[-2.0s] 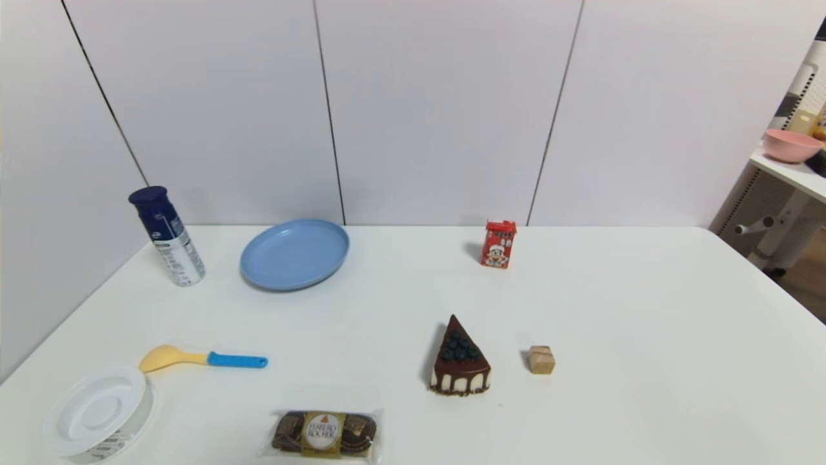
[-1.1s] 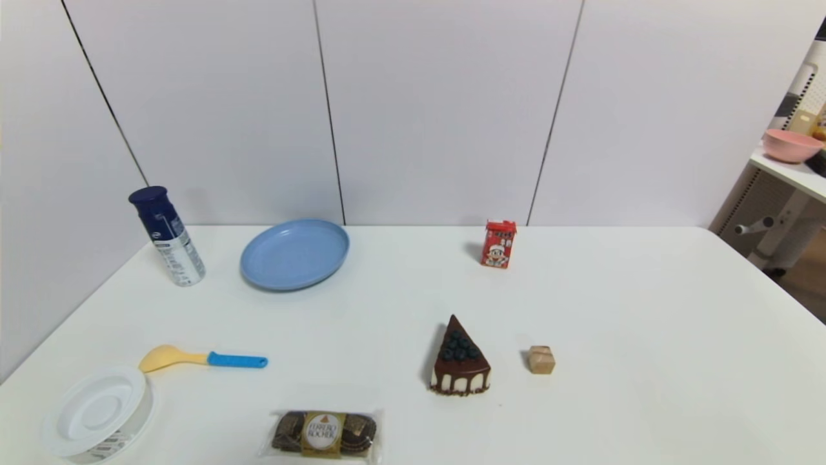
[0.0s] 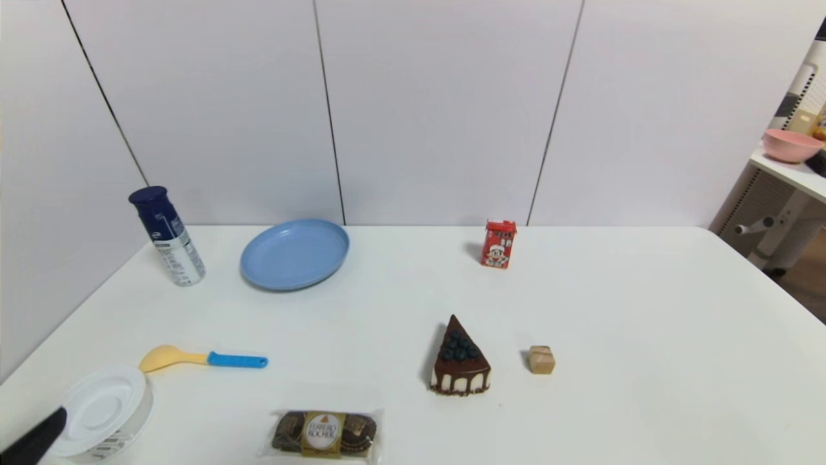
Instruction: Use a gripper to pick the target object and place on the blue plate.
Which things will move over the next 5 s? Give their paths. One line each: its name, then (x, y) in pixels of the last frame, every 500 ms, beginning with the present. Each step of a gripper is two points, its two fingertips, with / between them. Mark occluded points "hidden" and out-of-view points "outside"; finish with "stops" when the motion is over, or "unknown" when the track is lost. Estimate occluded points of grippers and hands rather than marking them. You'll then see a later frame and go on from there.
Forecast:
robot's left gripper: outside/(47, 413) (119, 142)/(181, 215) (386, 128)/(447, 202) (536, 181)/(599, 250) (561, 253)/(605, 320) (550, 287)/(584, 352) (531, 308)/(560, 372) (530, 307)/(560, 370) (532, 306)/(562, 368) (529, 312)/(558, 374) (534, 327)/(550, 359)

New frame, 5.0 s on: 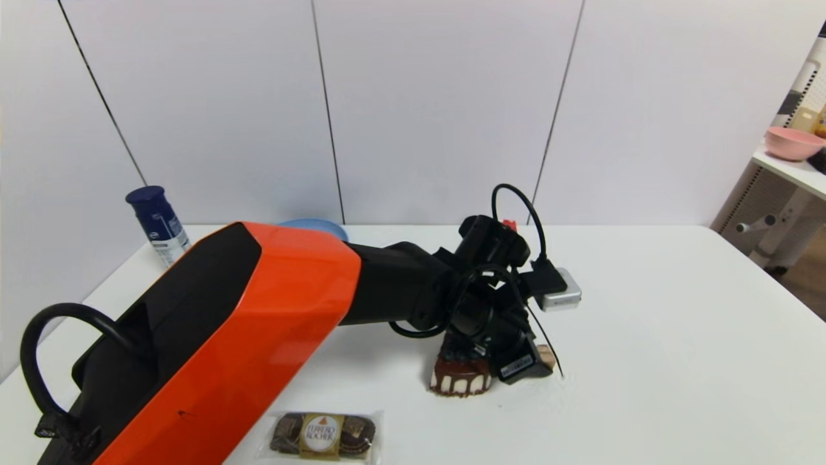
small wooden cube: (543, 358) (499, 267) (438, 184) (300, 165) (291, 214) (294, 226) (296, 239) (298, 248) stops
robot's left gripper: (534, 327)/(550, 359) (544, 309)/(552, 322) (440, 168)/(450, 177) (287, 152)/(297, 156) (287, 211)/(296, 214) (290, 233)/(306, 238) (279, 208)/(311, 217) (193, 120)/(248, 134) (28, 240)/(117, 260) (16, 452)/outside outside

